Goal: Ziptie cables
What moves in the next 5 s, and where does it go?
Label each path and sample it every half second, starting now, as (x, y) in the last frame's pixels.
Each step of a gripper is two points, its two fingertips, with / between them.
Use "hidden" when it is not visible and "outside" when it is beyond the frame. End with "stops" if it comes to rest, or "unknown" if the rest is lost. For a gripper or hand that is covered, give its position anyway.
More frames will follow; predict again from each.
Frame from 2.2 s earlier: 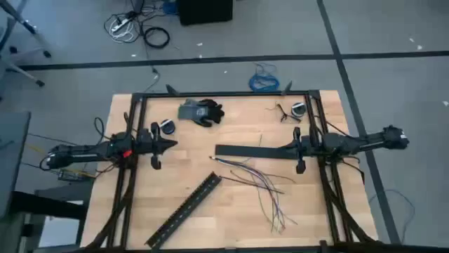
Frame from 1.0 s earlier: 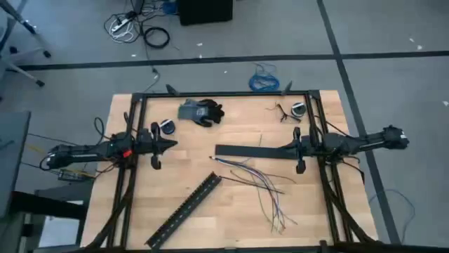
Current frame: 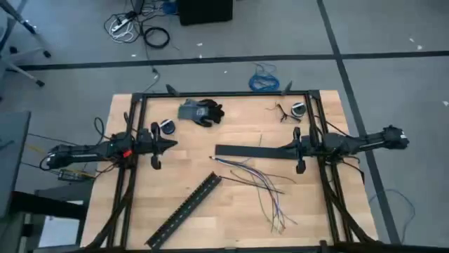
bundle of coloured wires: (260, 183) (260, 183) (260, 183) (260, 183) (260, 183) (260, 183) (260, 183) (258, 181) (260, 170) (273, 142) (278, 121)
black zip tie: (252, 185) (252, 185) (252, 185) (252, 185) (252, 185) (252, 185) (252, 185) (250, 184) (249, 178) (252, 164) (256, 157)
black zip tie: (257, 184) (257, 184) (257, 184) (257, 184) (257, 184) (257, 184) (257, 184) (256, 184) (257, 177) (255, 161) (253, 156)
left gripper: (177, 142)/(177, 143) (177, 142)/(177, 143) (174, 132)/(174, 133) (170, 122)/(170, 123) (184, 124)/(184, 126) (193, 140)/(193, 142) (195, 144)/(195, 149) stops
right gripper: (277, 148)/(277, 149) (277, 148)/(277, 149) (279, 139)/(279, 141) (280, 131)/(280, 132) (260, 126)/(260, 128) (238, 147)/(238, 151) (229, 158)/(229, 165) (228, 158)/(227, 162) (238, 145)/(237, 147) (267, 117)/(266, 119) (278, 103)/(277, 105)

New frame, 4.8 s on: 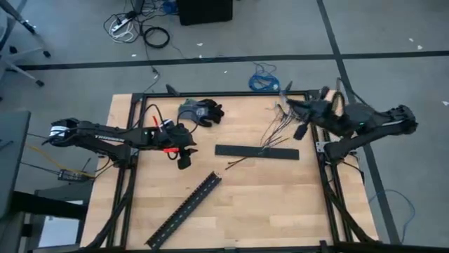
bundle of coloured wires: (283, 121) (271, 122) (257, 126) (241, 134) stops
black zip tie: (255, 154) (257, 161) (258, 166) (258, 166) (258, 166) (258, 166) (258, 166) (256, 174) (249, 176) (235, 168) (229, 162)
black zip tie: (253, 153) (255, 159) (256, 162) stops
left gripper: (196, 144)/(198, 150) (196, 144)/(198, 150) (196, 144)/(198, 151) (196, 145)/(198, 151) (196, 145)/(197, 150) (198, 145)/(199, 150) (199, 144)/(201, 150) (201, 146)/(202, 153) (205, 147)/(206, 155) (212, 149)/(213, 157) (218, 147)/(220, 155)
right gripper: (287, 100)/(286, 103) (264, 107)/(263, 109) (237, 119)/(236, 121) (213, 135)/(213, 138) (223, 130)/(223, 139) (228, 148)/(228, 158) (234, 167)/(234, 176) (233, 167)/(233, 172) (231, 163)/(231, 165) (227, 154)/(227, 156) (225, 150)/(225, 151)

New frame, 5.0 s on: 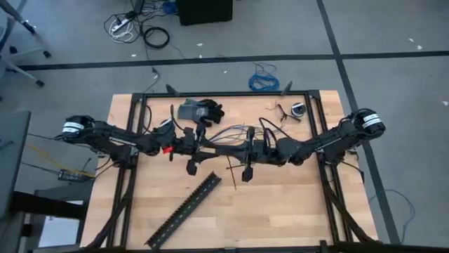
black zip tie: (229, 162) (229, 160) (228, 159) (228, 156) (226, 152) (221, 146) (220, 141) (217, 141) (216, 141) (222, 141) (221, 144)
left gripper: (218, 147)/(220, 155) (221, 145)/(221, 153) (226, 145)/(225, 153) (227, 147)/(226, 152) (224, 148)/(224, 150) (221, 145)/(221, 147) (223, 144)/(223, 145) (218, 144)/(218, 145) (217, 146)/(218, 147) (223, 146)/(223, 148) (222, 147)/(223, 149)
right gripper: (225, 150)/(225, 151) (225, 149)/(225, 150) (225, 148)/(225, 149) (225, 147)/(225, 149) (226, 145)/(225, 150) (230, 140)/(228, 149) (225, 144)/(222, 151) (223, 148)/(222, 154) (225, 152)/(224, 160) (227, 161)/(226, 169) (229, 171)/(230, 181)

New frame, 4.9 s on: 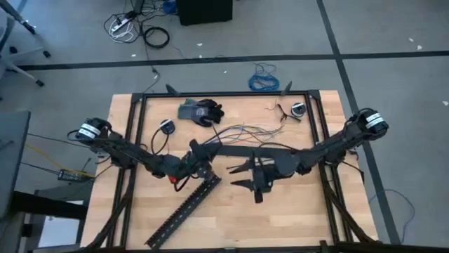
black zip tie: (220, 141) (225, 160) (228, 162) (230, 163) (230, 162) (230, 162) (230, 162) (231, 165) (232, 172) stops
left gripper: (221, 144)/(222, 145) (225, 160)/(226, 162) (228, 164)/(228, 165) (230, 165)/(230, 166) (230, 165)/(230, 167) (230, 166)/(230, 167) (228, 162)/(229, 165) (226, 160)/(228, 164) (227, 167)/(228, 170) (228, 168)/(228, 170) (229, 163)/(229, 165)
right gripper: (229, 172)/(230, 183) (229, 165)/(229, 172) (229, 166)/(229, 173) (229, 166)/(228, 172) (229, 168)/(229, 171) (229, 168)/(229, 170) (229, 166)/(229, 168) (230, 167)/(230, 169) (232, 177)/(232, 179) (234, 182)/(234, 184) (234, 181)/(234, 182)

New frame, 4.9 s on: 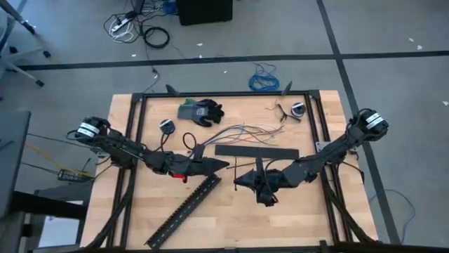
left gripper: (229, 163)/(229, 165) (229, 164)/(229, 167) (230, 164)/(230, 167) (230, 164)/(230, 167) (229, 163)/(229, 165) (229, 163)/(229, 165) (229, 161)/(229, 163) (233, 163)/(233, 165) (237, 166)/(237, 168) stops

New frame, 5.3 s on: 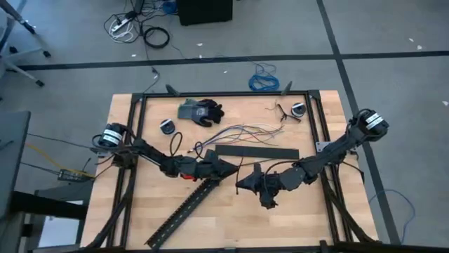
black zip tie: (239, 170) (236, 167) (237, 164) (239, 151) (238, 148) (239, 157) (245, 167) (246, 176) (245, 179) (245, 179) (238, 176)
left gripper: (239, 167)/(239, 169) (239, 169)/(239, 171) (239, 167)/(239, 169) (240, 162)/(240, 163) (240, 159)/(240, 160) (240, 157)/(240, 158) (240, 156)/(240, 157) (240, 158)/(240, 160) (240, 164)/(240, 167) (239, 171)/(238, 175) (239, 168)/(237, 174)
right gripper: (236, 183)/(236, 186) (234, 179)/(234, 181) (234, 179)/(234, 181) (233, 176)/(233, 178) (234, 177)/(234, 179) (236, 185)/(237, 186) (234, 184)/(235, 186) (236, 189)/(236, 190) (240, 192)/(240, 193) (241, 191)/(241, 193) (235, 189)/(235, 190)

